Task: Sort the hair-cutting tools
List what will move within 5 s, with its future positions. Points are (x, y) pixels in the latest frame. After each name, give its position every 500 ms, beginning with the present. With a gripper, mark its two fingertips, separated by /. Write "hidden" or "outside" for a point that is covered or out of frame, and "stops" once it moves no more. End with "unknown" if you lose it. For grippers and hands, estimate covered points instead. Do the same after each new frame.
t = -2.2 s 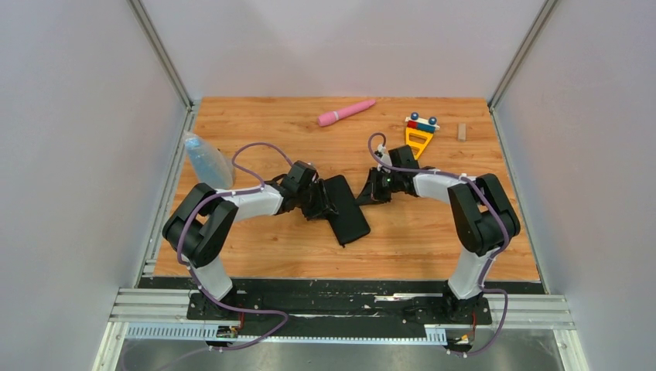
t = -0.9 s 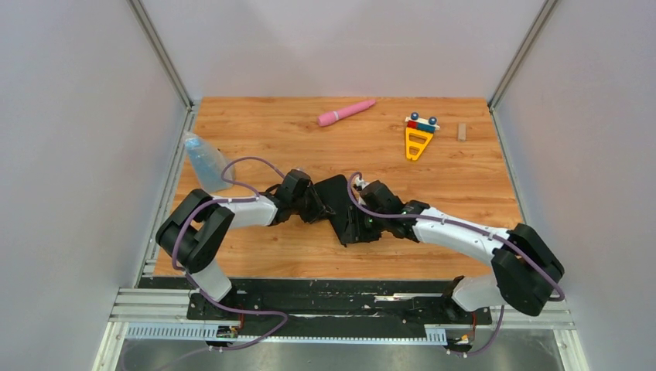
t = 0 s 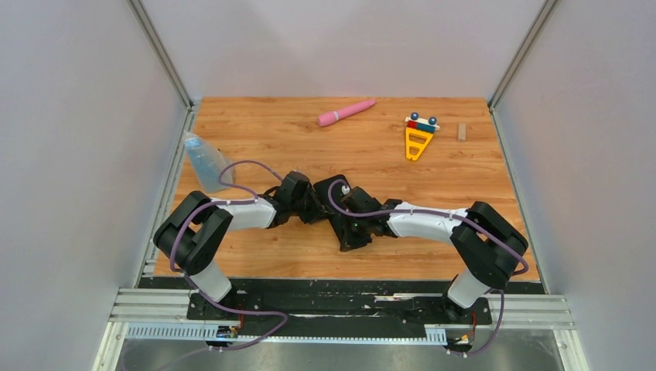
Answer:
black zippered case: (341, 209) (333, 205) (334, 204) (332, 203) (328, 200) (326, 199) (331, 199) (329, 202) (315, 206) (316, 207) (329, 203)
robot's left gripper: (329, 215)/(332, 212) (318, 209)/(321, 207) (307, 205)/(313, 200) (303, 219)/(321, 204) (313, 225)/(323, 214) (318, 218)/(318, 218) (316, 213)/(316, 213) (292, 216)/(312, 201) (291, 231)/(306, 214) (303, 222)/(303, 222) (305, 222)/(305, 222)
robot's right gripper: (342, 248)/(344, 248) (343, 250)/(345, 250) (345, 249)/(346, 249) (328, 237)/(329, 237) (324, 236)/(326, 236) (333, 239)/(334, 238) (352, 230)/(353, 230) (330, 238)/(331, 238) (311, 234)/(312, 234) (314, 235)/(315, 235) (356, 218)/(357, 218)

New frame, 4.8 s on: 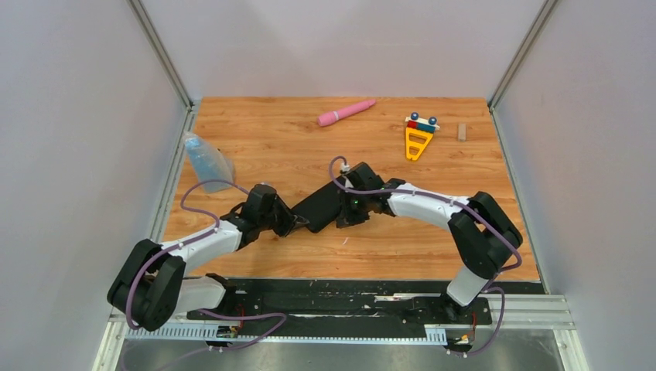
robot's left gripper: (305, 221)/(305, 221) (303, 208)/(303, 208) (296, 194)/(315, 182) (307, 206)/(318, 198) (319, 206)/(319, 206) (320, 206)/(320, 206) (302, 207)/(318, 196) (307, 218)/(317, 210) (313, 217)/(313, 217) (319, 215)/(319, 215) (321, 223)/(321, 223)
robot's right gripper: (340, 224)/(341, 224) (362, 221)/(363, 221) (340, 226)/(341, 226) (326, 227)/(327, 226) (328, 229)/(329, 229) (351, 237)/(353, 237) (339, 236)/(340, 235) (320, 231)/(322, 231) (326, 233)/(327, 233) (358, 224)/(359, 224) (363, 213)/(381, 214)

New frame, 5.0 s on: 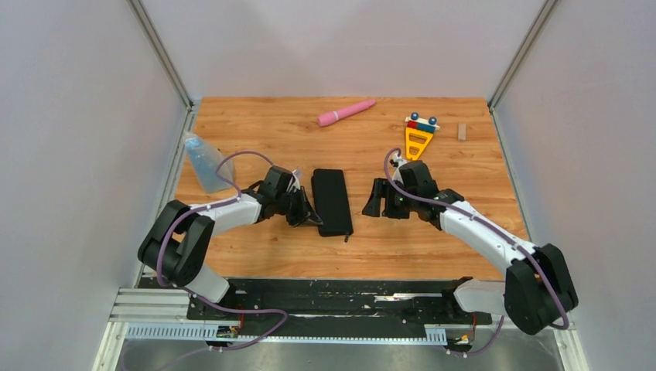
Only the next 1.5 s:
black zippered case: (332, 202) (346, 213) stops
robot's left gripper: (322, 223)/(322, 223) (314, 232)/(334, 229) (239, 175)/(270, 175) (194, 187)/(229, 183)
robot's right gripper: (363, 212)/(382, 213) (397, 184)/(428, 186) (450, 176)/(486, 185) (463, 183)/(499, 195)

